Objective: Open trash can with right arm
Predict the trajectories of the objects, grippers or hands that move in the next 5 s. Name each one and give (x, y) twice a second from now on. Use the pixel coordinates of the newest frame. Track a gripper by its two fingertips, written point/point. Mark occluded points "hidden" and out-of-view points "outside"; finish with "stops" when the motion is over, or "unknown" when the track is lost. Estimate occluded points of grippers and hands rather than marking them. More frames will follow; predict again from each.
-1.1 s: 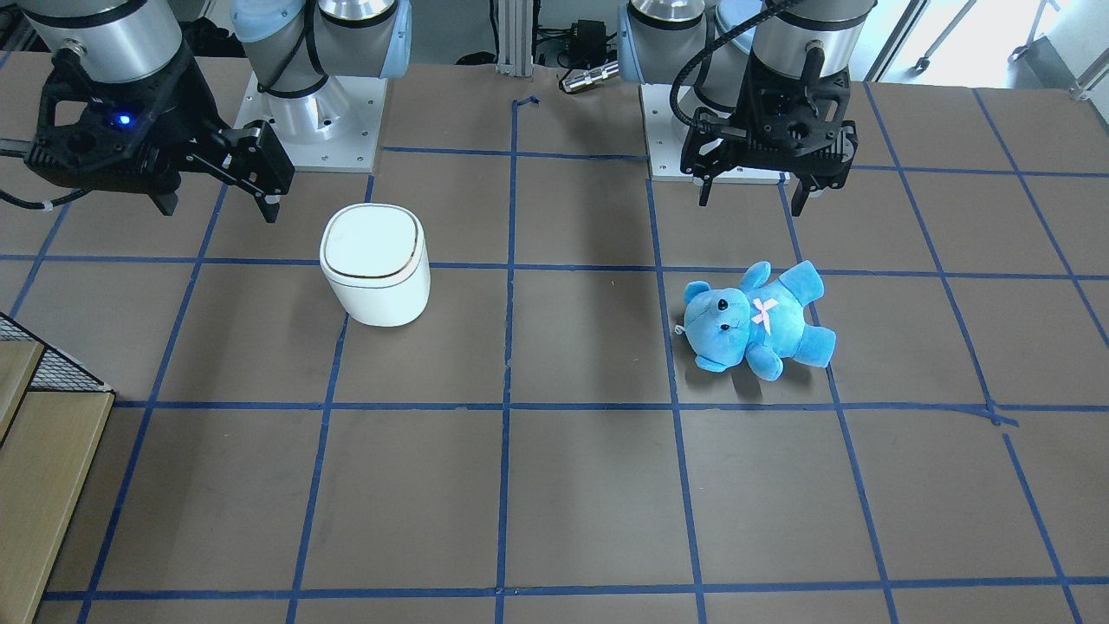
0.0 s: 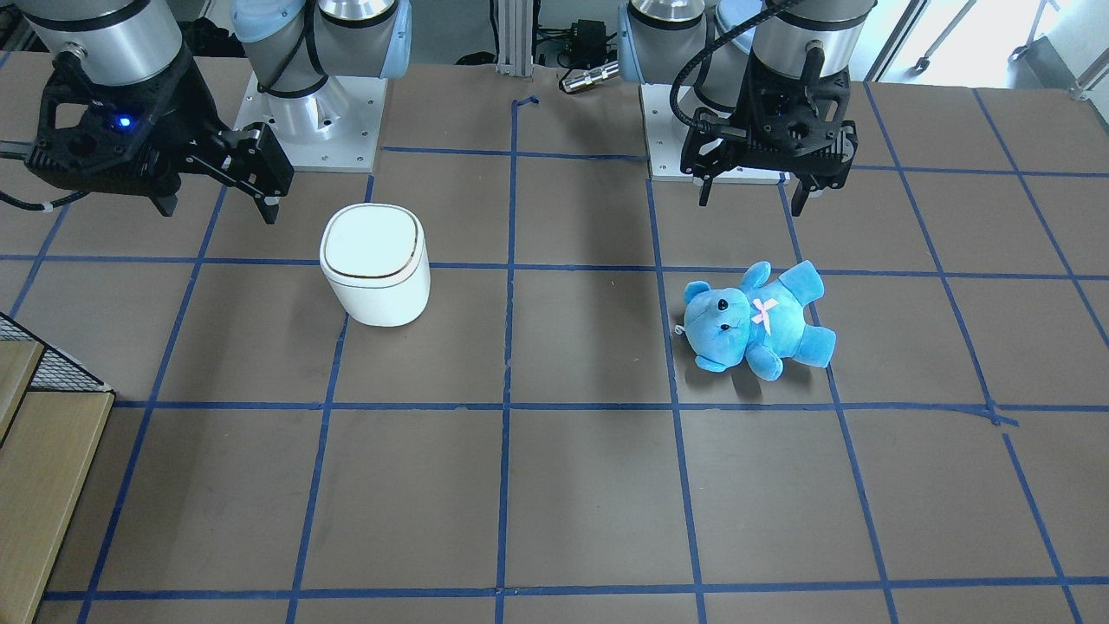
robot's right gripper: (268, 216)/(174, 207) (265, 222)/(171, 212) (257, 226)/(162, 215) (263, 218)/(169, 209) (269, 212)/(177, 203) (275, 213)/(184, 205) (272, 213)/(184, 205) (259, 213)/(215, 209) (254, 199)/(253, 199) (277, 203)/(277, 203) (303, 207)/(303, 207)

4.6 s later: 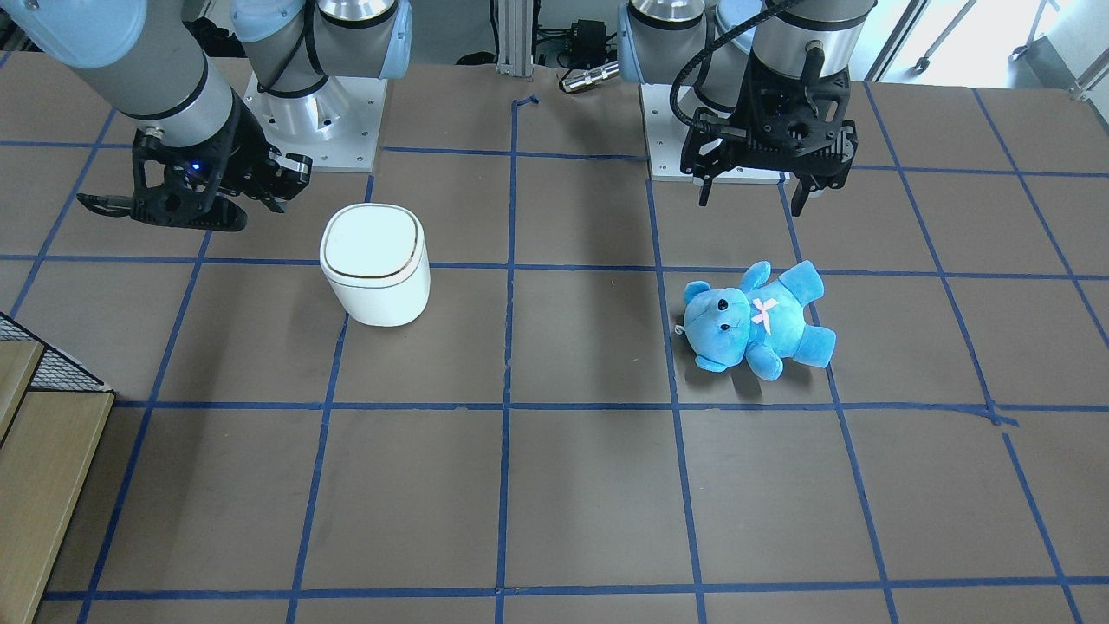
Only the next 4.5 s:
robot's right gripper: (280, 203)/(280, 203) (307, 208)/(307, 208) (325, 213)/(325, 213) (334, 218)/(334, 218) (338, 216)/(338, 216) (342, 218)/(342, 218) (340, 223)/(340, 223) (335, 211)/(327, 210) (308, 203)/(251, 194) (267, 209)/(177, 192)

